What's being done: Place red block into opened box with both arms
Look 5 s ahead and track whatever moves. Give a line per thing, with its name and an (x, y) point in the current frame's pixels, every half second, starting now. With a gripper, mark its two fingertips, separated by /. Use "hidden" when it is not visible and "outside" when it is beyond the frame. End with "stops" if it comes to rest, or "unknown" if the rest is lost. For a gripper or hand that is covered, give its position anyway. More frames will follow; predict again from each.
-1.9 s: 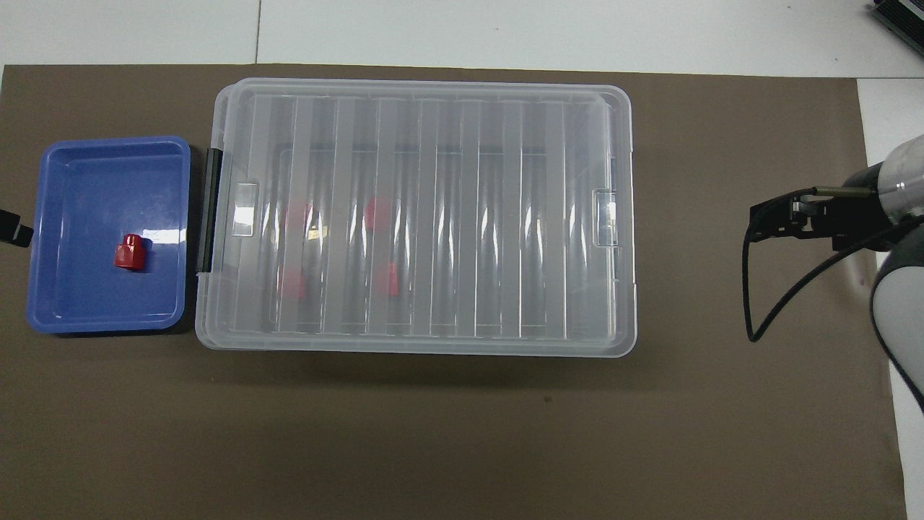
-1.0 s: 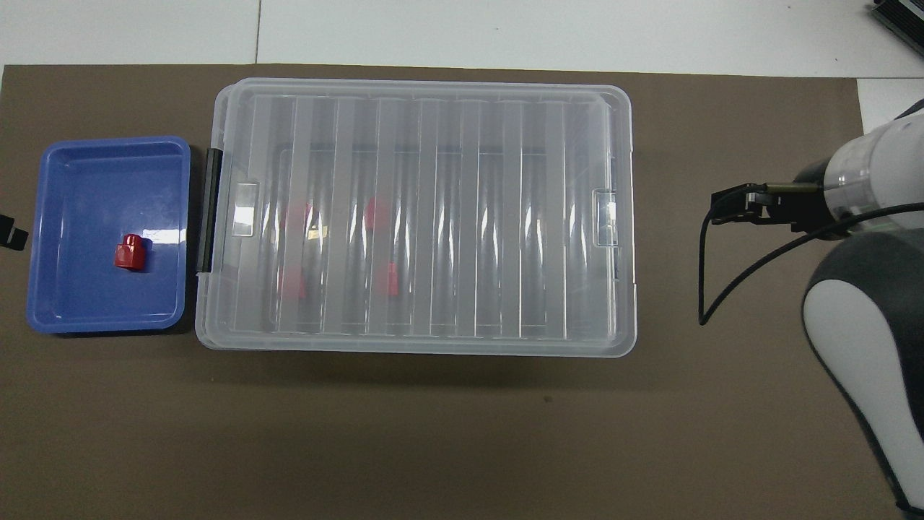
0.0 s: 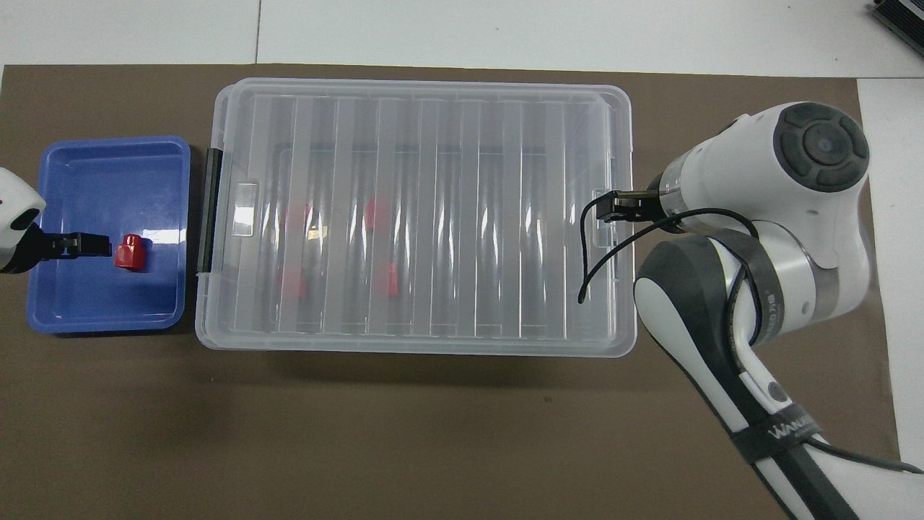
clear ribbed plastic lid: (420, 217) (420, 217) (445, 217) (513, 218) (564, 219) (581, 220) (588, 221) stops
red block: (130, 253) (130, 253) (130, 253) (133, 253) (132, 252) (121, 245) (100, 229) (99, 216) (184, 200) (275, 211) (311, 226)
robot's left gripper: (102, 245)/(42, 250) (129, 249)/(74, 257) (136, 251)/(82, 259) (142, 254)/(89, 261) (144, 257)/(95, 263) (135, 260)/(115, 263) (131, 252)/(111, 254) (74, 226)/(49, 229) (212, 207)/(189, 218) (285, 203)/(265, 214) (336, 238)/(318, 247)
robot's right gripper: (665, 215)/(610, 213) (668, 218)/(613, 217) (693, 211)/(639, 215) (754, 200)/(702, 213) (803, 198)/(753, 217) (820, 198)/(771, 220) (827, 199)/(778, 220) (814, 206)/(760, 221) (803, 235)/(739, 240) (830, 241)/(758, 242) (839, 241)/(766, 242)

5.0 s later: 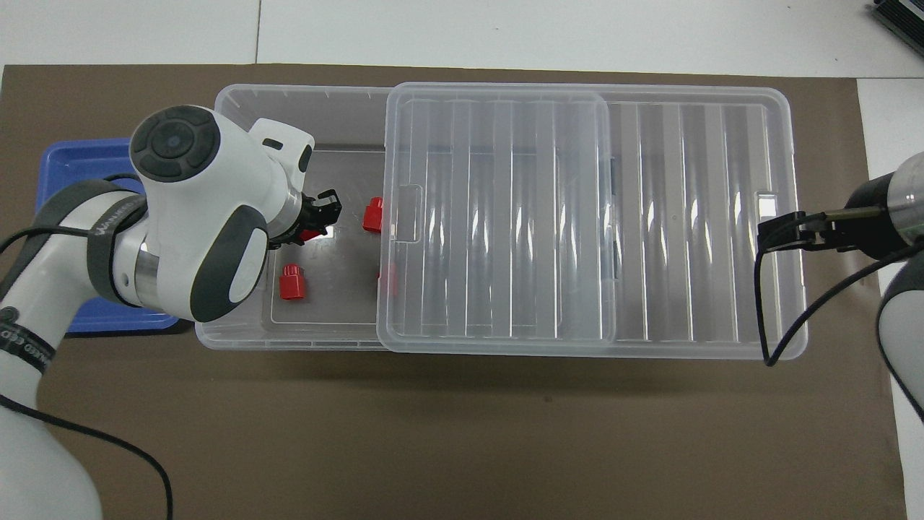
clear ribbed plastic lid: (591, 221) (591, 221) (591, 221) (591, 221) (591, 221) (591, 221) (591, 221) (591, 221) (591, 221) (591, 221) (563, 220)
red block: (310, 225) (326, 246) hidden hidden hidden hidden (325, 254) stops
robot's left gripper: (336, 238)/(317, 246) (336, 249)/(319, 256) (337, 257)/(319, 265) (337, 259)/(320, 266) (341, 260)/(317, 270) (345, 257)/(312, 271) (330, 242)/(293, 257) (221, 217)/(150, 235) (81, 236)/outside (85, 238)/(3, 241) (59, 250)/outside
robot's right gripper: (839, 241)/(766, 242) (845, 245)/(767, 246) (845, 246)/(767, 246) (847, 246)/(769, 246) (848, 246)/(770, 246) (853, 243)/(774, 242) (867, 229)/(795, 224) (864, 202)/(823, 200) (839, 185)/(838, 185) (816, 182)/(815, 182) (772, 184)/(771, 184)

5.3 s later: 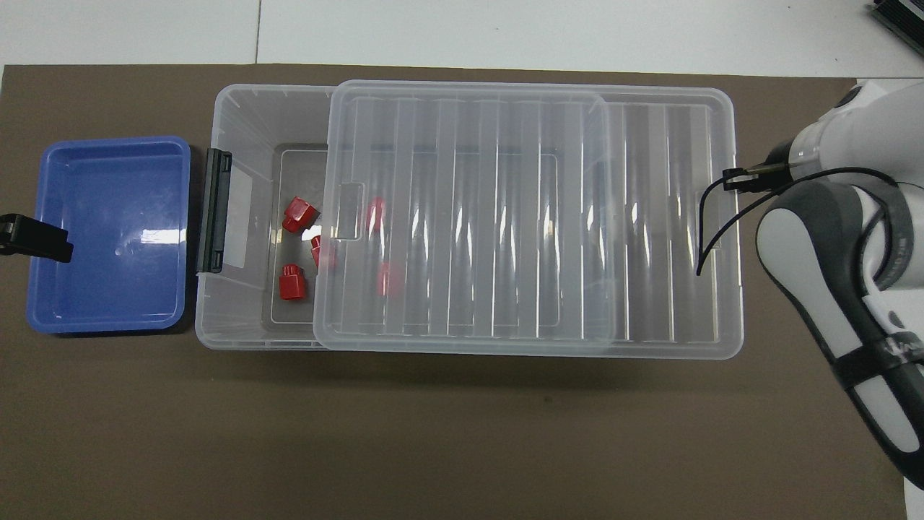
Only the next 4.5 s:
clear ribbed plastic lid: (530, 220) (473, 219) (435, 218) (426, 218) (419, 217) stops
robot's right gripper: (736, 185)/(735, 185) (664, 193)/(663, 194) (646, 199)/(646, 199) (636, 202)/(635, 202) (634, 204)/(634, 204) (703, 205)/(702, 205) (759, 226)/(712, 222) (819, 228)/(745, 221) (829, 243)/(752, 235) (838, 243)/(759, 236)

